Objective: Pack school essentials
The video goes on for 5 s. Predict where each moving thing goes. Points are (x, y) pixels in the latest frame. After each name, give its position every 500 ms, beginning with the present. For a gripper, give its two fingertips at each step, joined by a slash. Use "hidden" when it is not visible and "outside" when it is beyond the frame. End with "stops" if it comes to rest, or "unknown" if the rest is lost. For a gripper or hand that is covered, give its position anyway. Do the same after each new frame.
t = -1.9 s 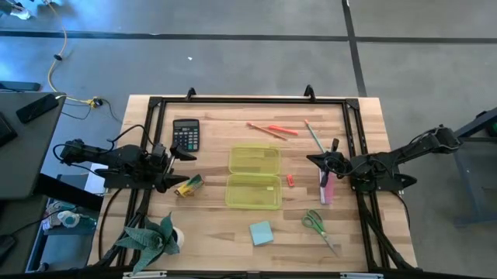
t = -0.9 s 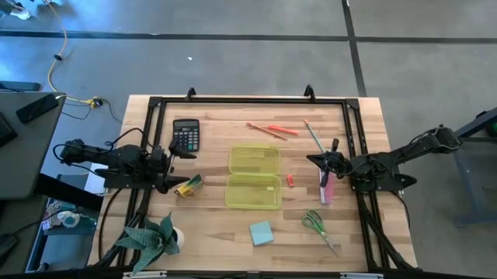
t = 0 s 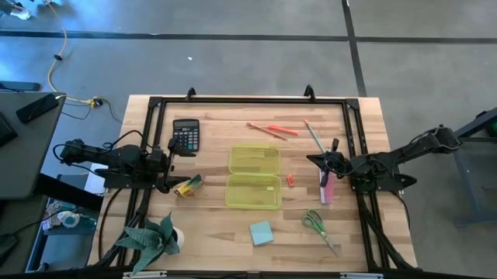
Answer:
robot's left gripper: (196, 157)/(190, 179) (195, 156)/(190, 178) (194, 157)/(188, 179) (194, 155)/(188, 177) (189, 140)/(186, 162) (202, 148)/(206, 168) (195, 160)/(202, 179) (193, 169)/(201, 186) (191, 173)/(200, 190) (191, 179)/(196, 191) (192, 182)/(195, 187)

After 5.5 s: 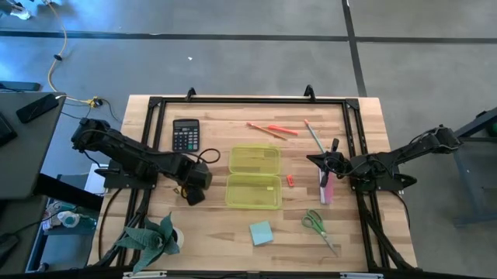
yellow and green crayon box: (189, 186) (215, 179) (236, 174) (240, 178) (244, 183) (247, 187) stops
robot's left gripper: (194, 183)/(195, 187) (216, 176)/(217, 180) (238, 171)/(237, 175) (245, 176)/(245, 179) (249, 182)/(248, 185) (249, 187)/(248, 190) (249, 189)/(249, 192) (249, 184)/(248, 190) (249, 180)/(248, 187) (248, 178)/(247, 185) (240, 164)/(239, 173)

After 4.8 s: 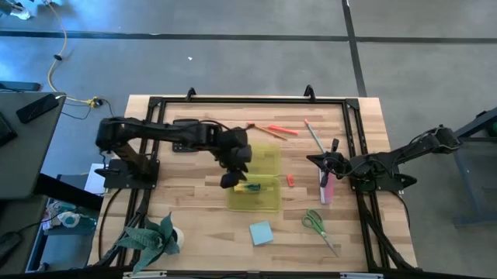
robot's left gripper: (247, 173)/(245, 180) (232, 164)/(230, 172) (234, 163)/(233, 172) (235, 155)/(235, 164) (235, 153)/(235, 162) (234, 145)/(235, 154) stops
robot's right gripper: (306, 157)/(306, 157) (306, 157)/(306, 157) (306, 159)/(306, 159) (309, 148)/(309, 148) (302, 147)/(302, 146) (281, 168)/(283, 159) (260, 184)/(260, 174) (253, 193)/(252, 183) (255, 193)/(254, 185) (255, 191)/(254, 186) (258, 185)/(259, 180)

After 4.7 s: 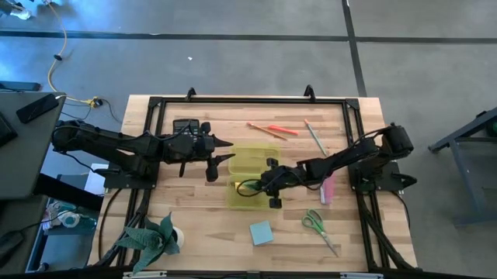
robot's right gripper: (256, 189)/(256, 184) (261, 185)/(261, 180) (257, 188)/(258, 186) (257, 191)/(258, 189) (258, 188)/(260, 184) (260, 183)/(262, 179) (265, 184)/(266, 179) (267, 197)/(266, 188) (269, 203)/(268, 193) (269, 209)/(269, 199) (263, 218)/(263, 208)

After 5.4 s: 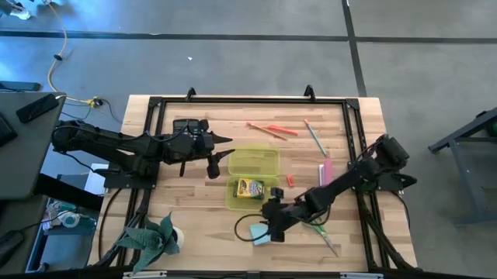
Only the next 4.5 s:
blue sticky note pad: (261, 233) (261, 233) (261, 233) (261, 233) (261, 233) (261, 234) (260, 236) (260, 237) (256, 225) (251, 204)
robot's right gripper: (260, 222)/(260, 213) (262, 229)/(262, 218) (266, 237)/(265, 215) (262, 244)/(259, 222) (263, 242)/(261, 221) (264, 244)/(261, 222) (264, 245)/(262, 227) (263, 249)/(261, 233) (257, 228)/(257, 212) (252, 208)/(253, 192)

